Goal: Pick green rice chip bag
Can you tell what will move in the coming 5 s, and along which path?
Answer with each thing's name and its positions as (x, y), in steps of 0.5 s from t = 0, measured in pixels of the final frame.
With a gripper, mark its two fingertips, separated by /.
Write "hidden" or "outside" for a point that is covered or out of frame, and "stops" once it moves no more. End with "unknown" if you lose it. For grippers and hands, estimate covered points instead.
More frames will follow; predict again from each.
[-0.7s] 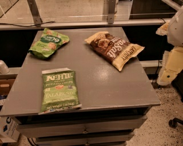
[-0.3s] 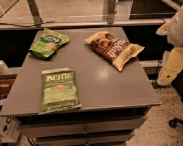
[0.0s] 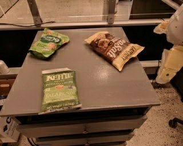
robot gripper: (159, 82)/(155, 31) (135, 70)/(126, 21) (116, 66)/(105, 19) (99, 67)/(88, 21) (86, 64)/(78, 18) (75, 59)/(71, 15) (64, 55)/(63, 15) (55, 56)/(58, 19) (47, 58)/(52, 24) (43, 59)/(51, 28) (42, 59)/(51, 30)

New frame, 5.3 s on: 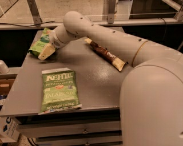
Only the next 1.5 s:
green rice chip bag: (48, 43) (48, 42) (49, 40) (44, 33)
robot gripper: (41, 58)/(51, 31) (43, 56)/(52, 36) (46, 53)/(53, 40) (44, 44)/(50, 31)

